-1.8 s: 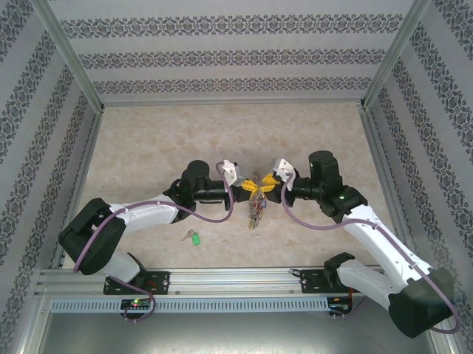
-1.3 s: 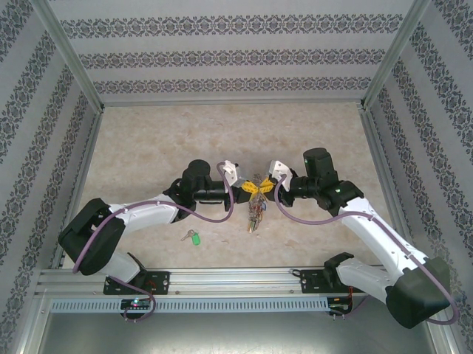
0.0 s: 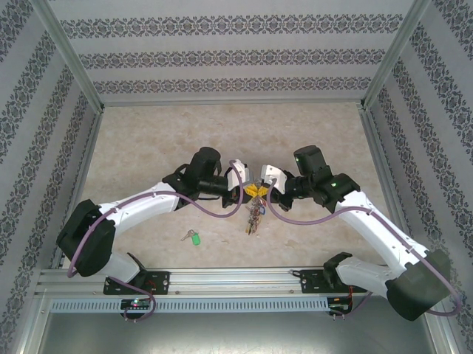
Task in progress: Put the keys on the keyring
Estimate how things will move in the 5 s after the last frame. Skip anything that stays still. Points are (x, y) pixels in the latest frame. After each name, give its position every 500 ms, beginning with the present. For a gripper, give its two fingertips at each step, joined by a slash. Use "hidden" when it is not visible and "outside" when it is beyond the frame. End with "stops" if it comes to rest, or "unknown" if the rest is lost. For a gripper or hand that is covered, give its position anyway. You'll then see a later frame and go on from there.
large metal keyring disc with keys: (256, 203) (256, 203) (257, 202) (258, 201) (255, 202) (254, 203) (254, 201) (246, 195) (236, 188) (239, 195) (245, 195)
robot's left gripper: (257, 192)/(257, 195) (258, 194)/(258, 194) (260, 193)/(260, 193) (260, 191)/(260, 191) (257, 193)/(257, 193) (257, 192)/(257, 192) (256, 190)/(256, 190) (245, 187)/(245, 187) (238, 174)/(238, 174) (259, 192)/(259, 192) (267, 189)/(268, 200)
robot's right gripper: (259, 194)/(259, 194) (261, 195)/(261, 193) (261, 196)/(262, 192) (261, 193)/(261, 192) (269, 187)/(271, 183) (259, 196)/(261, 191) (262, 192)/(264, 188) (274, 183)/(281, 180) (289, 180)/(296, 181) (302, 181)/(309, 184) (302, 180)/(315, 187)

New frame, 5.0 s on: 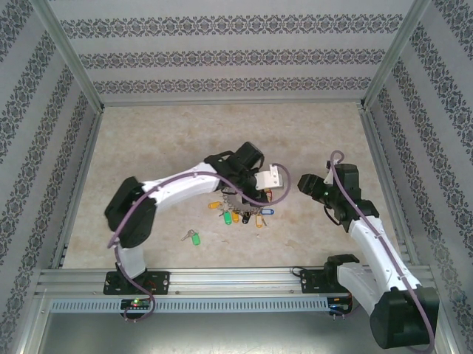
large metal keyring disc with keys: (245, 195) (245, 195) (245, 195) (245, 195) (245, 195) (245, 194) (245, 194) (244, 190) (245, 183) (239, 181) (239, 183)
robot's left gripper: (267, 191)/(268, 201) (214, 177)/(223, 183) (199, 181)/(214, 183) (217, 173)/(231, 174) (223, 180)/(235, 179) (228, 182)/(238, 182) (228, 185)/(237, 184) (222, 183)/(231, 182) (211, 161)/(222, 160) (206, 148)/(218, 150) (204, 156)/(217, 160)
robot's right gripper: (302, 181)/(315, 187) (278, 188)/(286, 191) (263, 187)/(274, 189) (265, 197)/(277, 200) (260, 198)/(269, 203) (258, 200)/(264, 206) (255, 195)/(261, 201) (258, 189)/(259, 190) (256, 171)/(257, 171) (256, 175)/(257, 175) (256, 178)/(256, 178)

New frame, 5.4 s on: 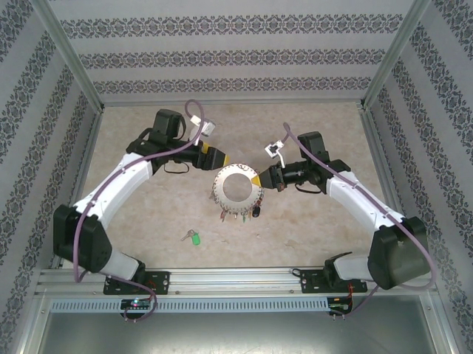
large metal keyring disc with keys: (237, 189) (237, 188) (239, 189) (236, 168) (234, 142) (242, 135) (244, 134) (246, 135) (247, 137) stops
robot's left gripper: (218, 154)/(228, 160) (230, 168)/(236, 174) (235, 174)/(236, 175) (227, 157)/(229, 158) (218, 134)/(219, 134) (228, 130)/(229, 131) (230, 127)/(230, 128) (230, 128)/(231, 129) (233, 131)/(234, 132) stops
robot's right gripper: (253, 180)/(254, 180) (251, 178)/(251, 178) (253, 177)/(254, 175) (277, 159)/(287, 154) (261, 189)/(265, 183) (238, 178)/(243, 172) (239, 170)/(244, 165) (242, 170)/(248, 164) (244, 172)/(249, 166) (248, 172)/(252, 168) (250, 173)/(254, 169)

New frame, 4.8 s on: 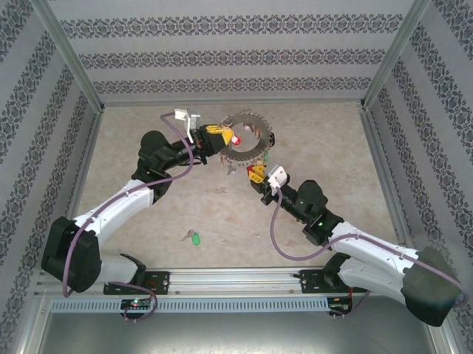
large metal keyring disc with keys: (246, 137) (245, 145) (245, 152) (245, 151) (244, 149) (242, 149) (243, 140) (244, 131) (243, 129) (241, 135) (237, 144)
robot's left gripper: (230, 130)/(231, 131) (233, 143)/(233, 145) (233, 146)/(234, 148) (232, 143)/(233, 145) (231, 142)/(232, 144) (230, 142)/(231, 143) (226, 131)/(227, 131) (230, 127)/(231, 126) (228, 127)/(230, 125) (211, 130)/(223, 130) (222, 130)/(230, 133)
robot's right gripper: (250, 172)/(253, 169) (255, 181)/(260, 176) (252, 189)/(257, 182) (244, 184)/(247, 180) (241, 183)/(244, 178) (265, 164)/(274, 157) (262, 143)/(268, 143) (255, 133)/(258, 136) (256, 131)/(256, 131) (256, 137)/(256, 137) (252, 144)/(253, 144)

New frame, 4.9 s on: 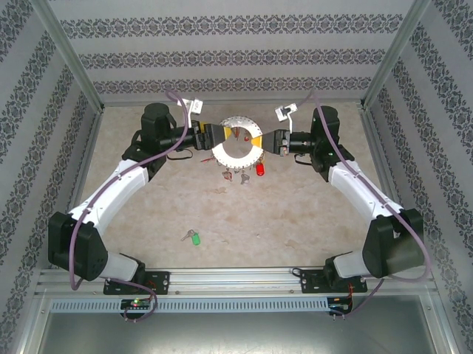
large metal keyring disc with keys: (237, 143) (237, 149) (239, 147) (240, 142) (241, 134) (242, 127) (242, 123) (242, 122) (243, 122) (245, 123) (247, 123)
robot's left gripper: (220, 128)/(230, 131) (227, 133)/(230, 135) (229, 133)/(229, 133) (218, 125)/(218, 125) (222, 117)/(223, 117) (225, 117)/(225, 117) stops
robot's right gripper: (253, 141)/(253, 141) (253, 146)/(253, 146) (257, 144)/(259, 144) (269, 149)/(274, 145) (234, 174)/(238, 168) (234, 161)/(240, 155) (238, 158)/(241, 154) (237, 156)/(242, 152) (235, 154)/(239, 151) (240, 155)/(245, 151) (243, 154)/(247, 151)

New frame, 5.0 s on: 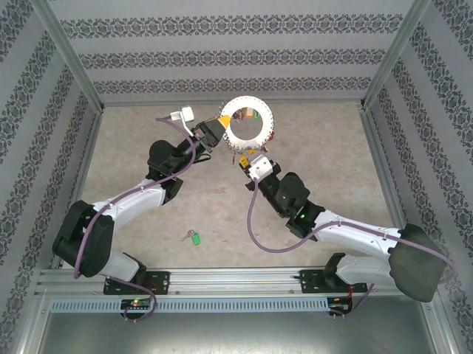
large metal keyring disc with keys: (247, 123) (246, 124) (246, 124) (246, 124) (246, 123) (245, 122) (241, 127) (241, 144) (240, 171) (241, 185) (242, 196)
robot's left gripper: (228, 117)/(228, 117) (227, 118)/(227, 118) (227, 117)/(227, 118) (227, 117)/(227, 118) (227, 117)/(227, 117) (226, 117)/(227, 117) (223, 120)/(224, 120) (222, 139)/(224, 137) (226, 166)/(230, 161) (218, 179)/(224, 173) (205, 170)/(214, 167)
robot's right gripper: (243, 154)/(247, 151) (240, 156)/(248, 150) (242, 153)/(246, 150) (242, 152)/(245, 150) (242, 151)/(245, 149) (241, 151)/(245, 148) (243, 152)/(243, 152) (248, 162)/(248, 162) (255, 169)/(255, 169) (257, 177)/(257, 177) (242, 194)/(242, 193)

